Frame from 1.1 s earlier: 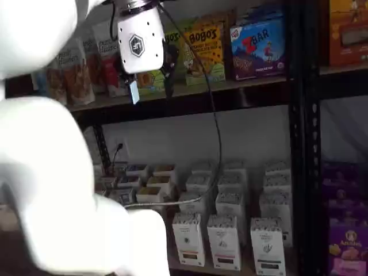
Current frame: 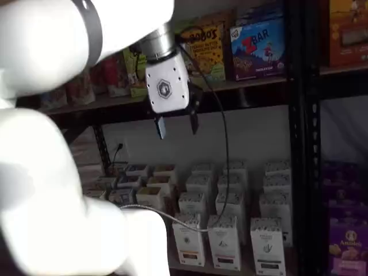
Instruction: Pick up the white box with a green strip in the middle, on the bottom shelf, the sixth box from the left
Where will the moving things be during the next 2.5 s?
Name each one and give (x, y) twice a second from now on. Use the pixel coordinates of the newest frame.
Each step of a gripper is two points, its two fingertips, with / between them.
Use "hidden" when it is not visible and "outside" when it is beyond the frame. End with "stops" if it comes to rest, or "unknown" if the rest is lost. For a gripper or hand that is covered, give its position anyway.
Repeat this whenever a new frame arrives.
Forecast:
gripper: (164, 133)/(194, 129) (175, 160)/(203, 158) (182, 185)/(210, 184) (192, 201)/(219, 200) (202, 212)/(228, 212) (206, 216)/(231, 217)

